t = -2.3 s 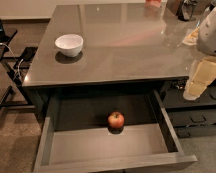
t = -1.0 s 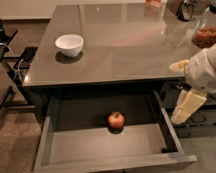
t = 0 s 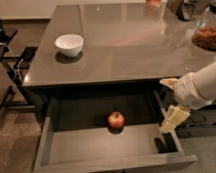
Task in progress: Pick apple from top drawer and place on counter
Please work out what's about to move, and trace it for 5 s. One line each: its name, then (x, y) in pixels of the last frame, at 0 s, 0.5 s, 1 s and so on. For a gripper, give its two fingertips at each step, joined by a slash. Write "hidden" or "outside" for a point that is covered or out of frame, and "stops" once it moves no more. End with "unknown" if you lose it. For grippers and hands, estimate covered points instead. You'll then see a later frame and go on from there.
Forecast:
red apple: (116, 120) (116, 120) (116, 120) (116, 120) (116, 120) (116, 120) (116, 120) (116, 120) (116, 121) (116, 122) (120, 116)
robot gripper: (161, 81)/(163, 130) (153, 85)/(154, 132) (146, 89)/(145, 134) (139, 93)/(137, 135) (131, 97)/(128, 138) (126, 100)/(122, 138) (122, 103)/(117, 139) (119, 106)/(114, 139) (117, 109)/(113, 135) (116, 112)/(113, 132) (119, 106)/(116, 125)

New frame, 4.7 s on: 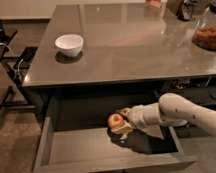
red apple: (116, 122) (122, 112) (129, 103) (130, 88) (123, 60) (116, 52) (113, 49) (112, 53) (110, 57) stops
robot gripper: (115, 113)/(112, 131) (121, 102)/(118, 123) (126, 91)/(125, 115) (128, 76)/(125, 99) (122, 50)/(116, 71) (116, 43)/(108, 60) (113, 41)/(104, 56) (113, 45)/(104, 60) (111, 50)/(102, 64) stops

